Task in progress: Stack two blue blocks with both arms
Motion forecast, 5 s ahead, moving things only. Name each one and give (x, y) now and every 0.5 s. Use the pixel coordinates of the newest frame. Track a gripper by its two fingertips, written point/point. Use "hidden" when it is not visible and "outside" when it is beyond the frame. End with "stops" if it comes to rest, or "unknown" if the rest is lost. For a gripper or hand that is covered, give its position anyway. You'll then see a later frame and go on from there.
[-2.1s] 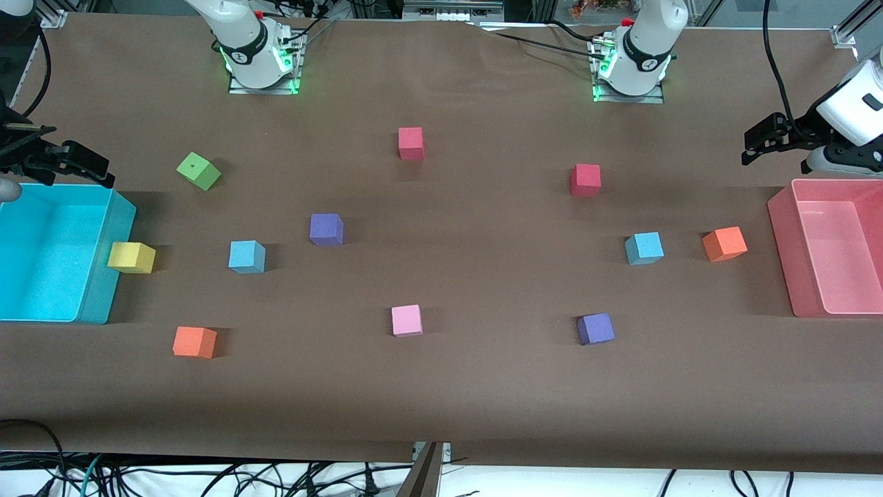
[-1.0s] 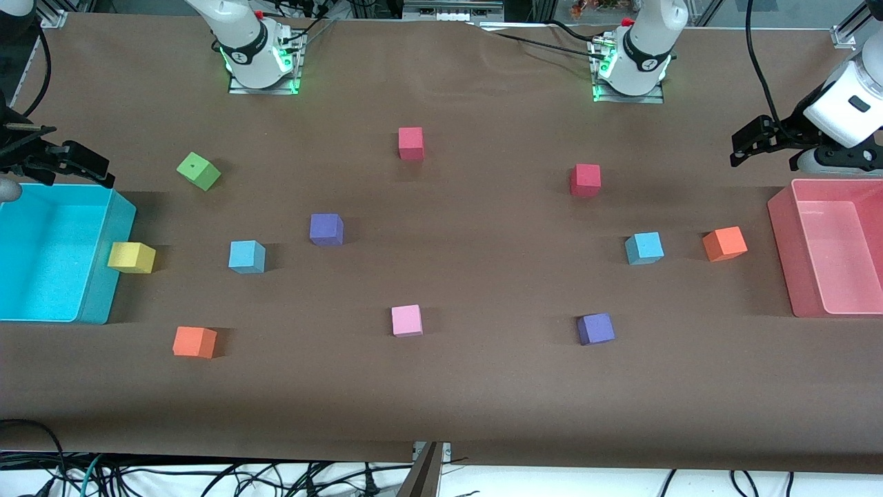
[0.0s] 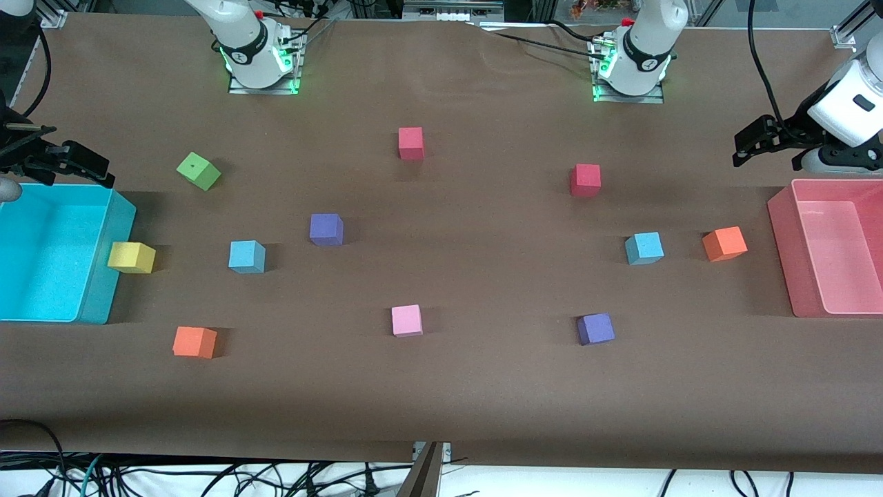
robot's right gripper: (58, 181)/(112, 184) (58, 181)/(112, 184) (58, 181)/(112, 184) (58, 181)/(112, 184) (62, 182)/(116, 184) (103, 200)/(154, 200) (187, 232)/(231, 231) (212, 247)/(251, 246) (222, 248)/(258, 248) (224, 250)/(260, 250) (233, 252)/(254, 252)

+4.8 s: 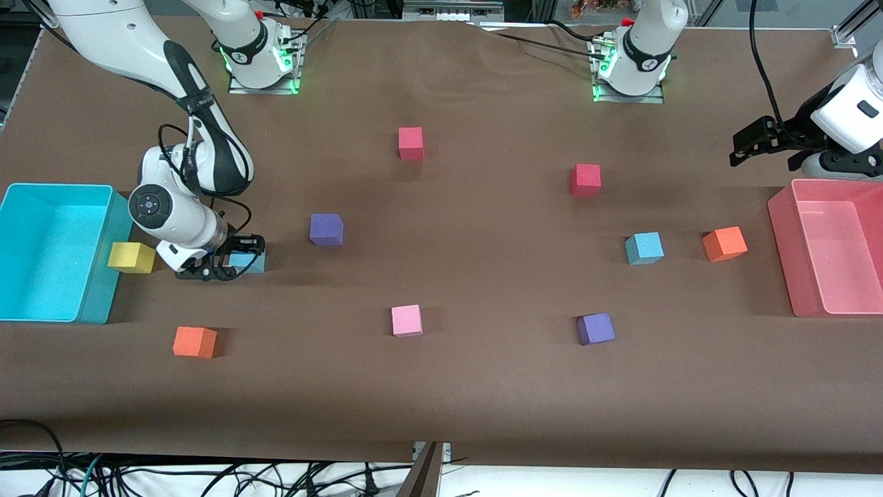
light blue block: (247, 257) (248, 259) (294, 254) (390, 241) (440, 234) (456, 230) (465, 227) stops
robot's left gripper: (734, 161)/(787, 164) (735, 161)/(788, 164) (742, 162)/(795, 164) (749, 163)/(802, 164) (748, 164)/(800, 165) (748, 166)/(800, 167) (748, 166)/(800, 167) (751, 167)/(804, 168) (750, 169)/(802, 170) (733, 182)/(784, 184) (679, 213)/(723, 216)
robot's right gripper: (229, 251)/(257, 251) (233, 253)/(255, 253) (271, 245)/(293, 243) (380, 227)/(400, 225) (427, 225)/(446, 223) (447, 222)/(466, 221) (451, 219)/(471, 219) (445, 221)/(481, 220) (445, 227)/(481, 226) (433, 227)/(470, 219) (434, 247)/(467, 227)

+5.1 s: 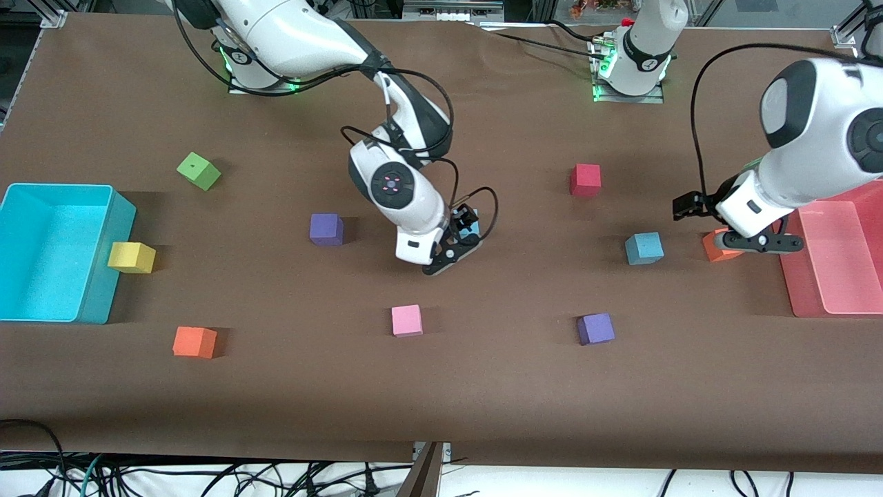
light blue block: (644, 248) (644, 248) (644, 249) (644, 250) (643, 251) (629, 245) (561, 226) (505, 215) (479, 213) (463, 213) (462, 214)
robot's left gripper: (676, 216)/(720, 219) (650, 236)/(690, 238) (637, 243)/(674, 246) (626, 246)/(662, 248) (630, 246)/(652, 247) (631, 240)/(653, 242) (549, 217)/(572, 218) (474, 201)/(495, 198) (457, 208)/(478, 204) (452, 212)/(472, 208) (448, 214)/(477, 208)
robot's right gripper: (433, 250)/(465, 229) (424, 245)/(449, 218) (421, 241)/(438, 209) (428, 240)/(438, 205) (431, 235)/(438, 200) stops

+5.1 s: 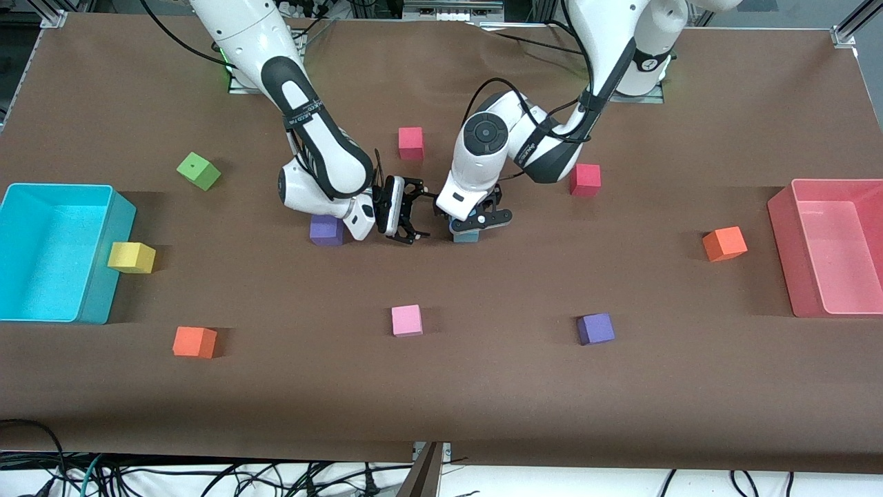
robot's left gripper: (447, 214)/(479, 208) (458, 219)/(495, 210) (553, 196)/(596, 185) (675, 174)/(723, 170) (708, 159)/(758, 157) (707, 160)/(757, 158) (708, 158)/(758, 155) (708, 157)/(759, 155) (708, 156)/(758, 153) (704, 155)/(755, 153) (699, 161)/(752, 157)
robot's right gripper: (427, 233)/(433, 198) (427, 232)/(433, 198) (427, 232)/(433, 197) (427, 232)/(433, 197) (424, 238)/(431, 202) (400, 252)/(412, 216) (328, 259)/(349, 223) (227, 234)/(254, 202) (136, 184)/(183, 168) (59, 162)/(114, 166) (62, 161)/(115, 166)

